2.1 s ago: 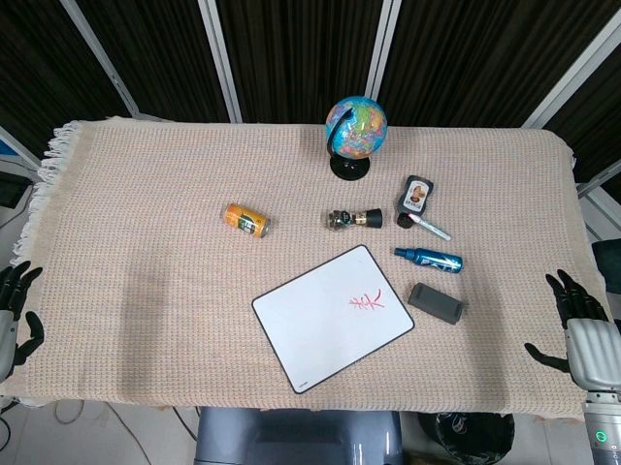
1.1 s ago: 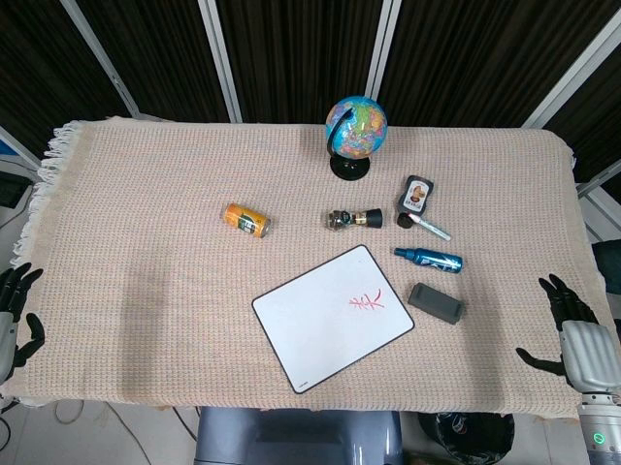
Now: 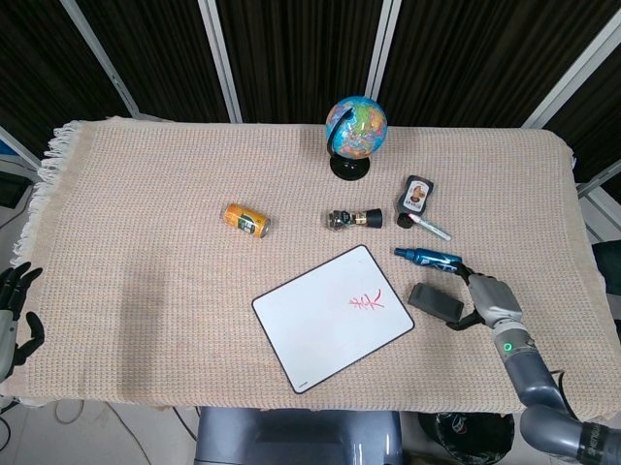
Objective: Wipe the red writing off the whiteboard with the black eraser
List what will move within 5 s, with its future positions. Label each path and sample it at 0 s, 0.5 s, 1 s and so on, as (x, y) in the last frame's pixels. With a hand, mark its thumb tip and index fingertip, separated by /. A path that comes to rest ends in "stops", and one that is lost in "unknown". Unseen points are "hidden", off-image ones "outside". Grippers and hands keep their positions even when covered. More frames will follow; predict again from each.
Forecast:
black eraser: (436, 303) (436, 303) (436, 303) (436, 303) (436, 303) (436, 303) (433, 298) (406, 288) (368, 287) (353, 284) (351, 291)
right robot hand: (447, 325)/(447, 264) (430, 322)/(432, 274) (424, 318)/(427, 281) (420, 314)/(424, 283) (422, 313)/(425, 283) (424, 312)/(428, 284) (422, 308)/(425, 281) (397, 300)/(395, 272) (360, 300)/(355, 271) (345, 299)/(336, 270) (345, 305)/(335, 277)

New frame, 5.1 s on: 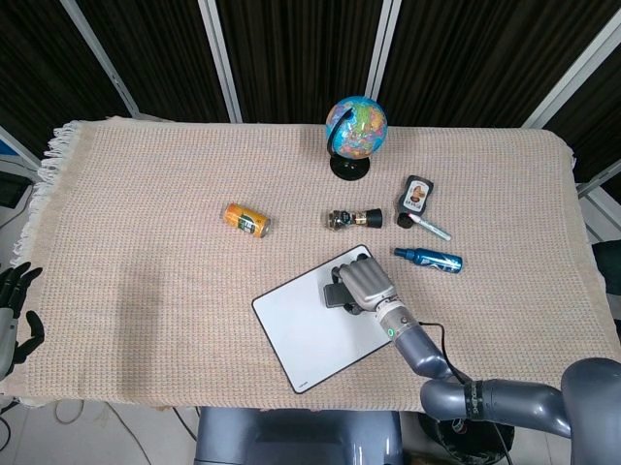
black eraser: (350, 293) (358, 301) (364, 305) (365, 288) (365, 284) (375, 311) (384, 301) (420, 295) (446, 297) (447, 303) (447, 303)
right robot hand: (344, 306)/(335, 279) (353, 315)/(342, 289) (359, 319)/(349, 292) (358, 301)/(349, 274) (357, 298)/(350, 271) (368, 325)/(359, 297) (376, 315)/(369, 286) (412, 308)/(407, 279) (439, 311)/(433, 278) (448, 315)/(439, 265) (467, 323)/(464, 256)

